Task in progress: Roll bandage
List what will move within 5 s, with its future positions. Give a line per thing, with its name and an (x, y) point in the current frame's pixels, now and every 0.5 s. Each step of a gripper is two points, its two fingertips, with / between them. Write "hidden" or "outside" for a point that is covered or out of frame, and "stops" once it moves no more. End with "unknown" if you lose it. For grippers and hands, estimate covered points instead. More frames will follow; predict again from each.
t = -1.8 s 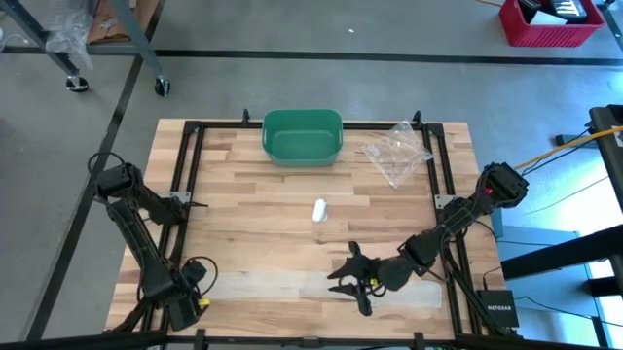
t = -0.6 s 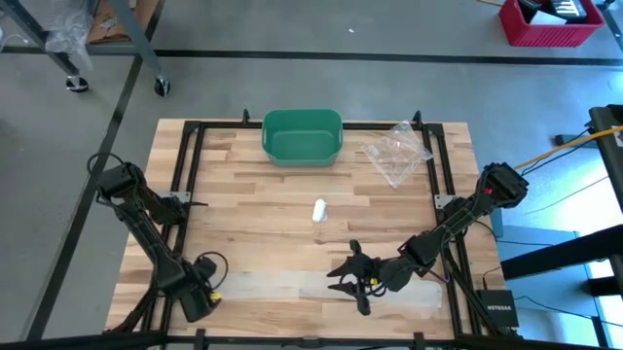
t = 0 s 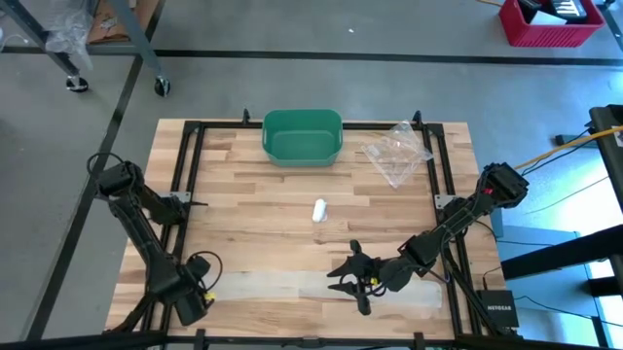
robot's left gripper: (182, 286)/(190, 293) (184, 289)/(192, 296) (183, 294)/(190, 302) (185, 290)/(192, 297) (181, 295)/(187, 303) (179, 292)/(181, 302) (186, 291)/(187, 301) (194, 289)/(195, 299) (194, 294)/(195, 305) (200, 290)/(207, 297) (206, 286)/(212, 292)

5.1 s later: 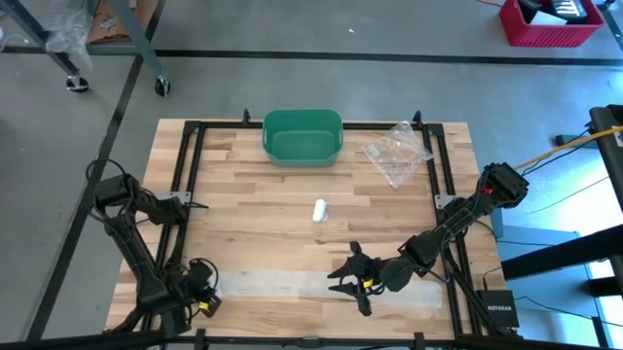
white gauze bandage strip: (319, 287) (319, 287) (319, 287) (319, 288) (319, 289) (320, 289) (320, 289) (322, 288) (336, 287) (341, 286) (347, 285)
robot's left gripper: (209, 283)/(216, 289) (215, 281)/(215, 282) (211, 277)/(211, 277) (207, 276)/(210, 282) (194, 302)/(199, 312) (196, 304)/(200, 314) (199, 300)/(201, 306) (205, 292)/(205, 294) (244, 262)/(244, 264) (265, 250)/(265, 253) (274, 243)/(274, 246)
robot's right gripper: (328, 288)/(328, 277) (328, 288)/(328, 277) (328, 288)/(327, 278) (328, 288)/(327, 278) (328, 289)/(327, 279) (328, 289)/(327, 279) (327, 290)/(327, 279) (325, 286)/(324, 275) (312, 267)/(311, 257) (295, 275)/(293, 259) (296, 263)/(293, 246)

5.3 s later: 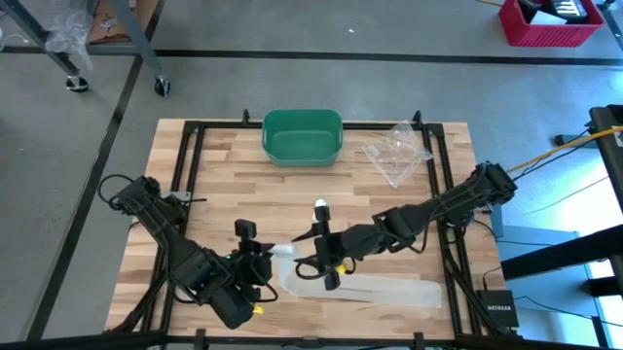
robot's left gripper: (275, 242)/(275, 245) (276, 245)/(276, 248) (276, 246)/(277, 249) (279, 235)/(280, 247) (249, 219)/(255, 232) (242, 218)/(246, 226) (250, 208)/(252, 210) (267, 227)/(267, 227) (266, 243)/(266, 243) (278, 231)/(278, 245) (282, 235)/(280, 249)
robot's right gripper: (294, 259)/(292, 241) (285, 261)/(284, 243) (284, 253)/(284, 248) (289, 249)/(289, 245) (300, 243)/(300, 239) (287, 232)/(287, 228) (295, 249)/(295, 244) (295, 247)/(295, 242) (300, 242)/(300, 238) (297, 246)/(297, 241) (292, 247)/(292, 242)

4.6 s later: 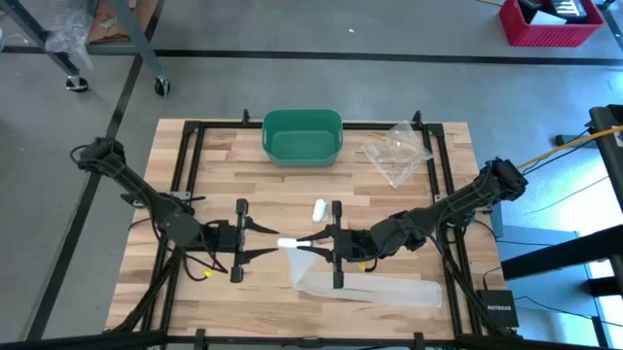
white gauze bandage strip: (352, 282) (351, 282) (349, 282) (349, 282) (349, 282) (338, 269) (309, 235) (279, 201) (307, 228) (309, 246) (309, 251)
robot's left gripper: (279, 233)/(279, 247) (283, 234)/(281, 248) (282, 233)/(281, 247) (282, 234)/(281, 245) (282, 237)/(282, 241) (281, 238)/(281, 241) (275, 231)/(275, 235) (209, 134)/(209, 138) (256, 193)/(256, 198) (272, 227)/(271, 231) (277, 235)/(277, 239)
robot's right gripper: (297, 246)/(297, 241) (290, 248)/(290, 243) (288, 244)/(289, 239) (288, 246)/(288, 241) (288, 246)/(288, 241) (299, 255)/(299, 242) (320, 252)/(321, 236) (334, 212)/(336, 197) (335, 212)/(337, 194) (315, 221)/(316, 205) (298, 242)/(296, 218)

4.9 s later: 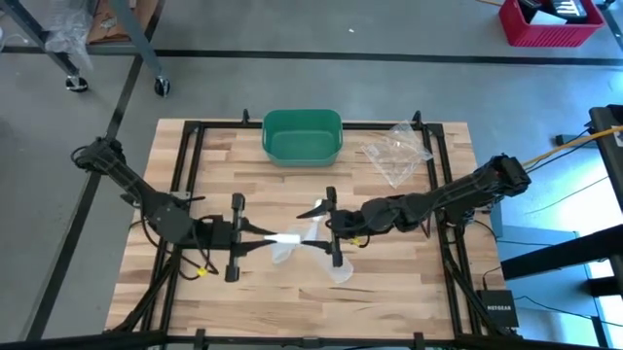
white gauze bandage strip: (310, 251) (308, 251) (308, 251) (307, 251) (306, 251) (304, 252) (303, 253) (304, 258) (306, 263) (305, 262) (303, 255)
robot's left gripper: (278, 235)/(278, 239) (269, 235)/(270, 239) (265, 242)/(265, 246) (265, 237)/(265, 242) (267, 239)/(267, 244) (267, 237)/(267, 242) (266, 229)/(267, 233) (279, 226)/(280, 229) (287, 232)/(287, 235) (288, 239)/(288, 242) (287, 240)/(288, 243)
robot's right gripper: (299, 241)/(297, 218) (297, 239)/(297, 215) (298, 247)/(295, 223) (286, 258)/(283, 235) (282, 253)/(281, 233) (282, 246)/(282, 245) (291, 279)/(291, 279) (294, 296)/(293, 296) (291, 285)/(291, 284) (276, 226)/(276, 225) (281, 194)/(281, 193)

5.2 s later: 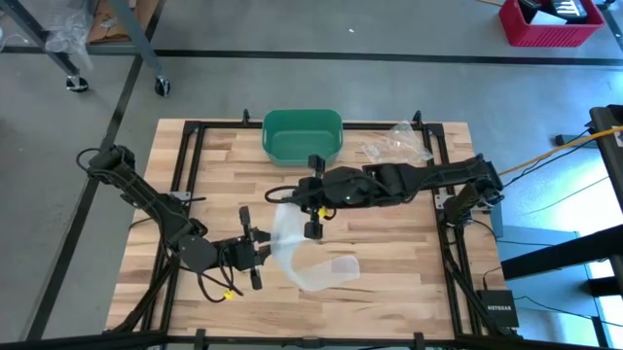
white gauze bandage strip: (303, 252) (305, 255) (305, 254) (308, 257) (309, 262) (309, 262) (309, 262) (307, 262) (310, 254) (307, 239) (301, 256)
robot's left gripper: (288, 239)/(288, 242) (288, 239)/(288, 242) (288, 239)/(288, 243) (288, 238)/(288, 242) (288, 238)/(288, 242) (288, 238)/(288, 242) (288, 238)/(288, 242) (287, 239)/(288, 243) (286, 245)/(286, 249) (280, 275)/(279, 278) (263, 301)/(262, 305)
robot's right gripper: (283, 198)/(283, 197) (286, 216)/(288, 199) (290, 223)/(291, 204) (319, 233)/(318, 212) (335, 233)/(336, 212) (306, 262)/(305, 243) (288, 269)/(286, 251) (288, 275)/(288, 274) (311, 245)/(311, 244) (316, 195)/(316, 192) (329, 217)/(330, 196)

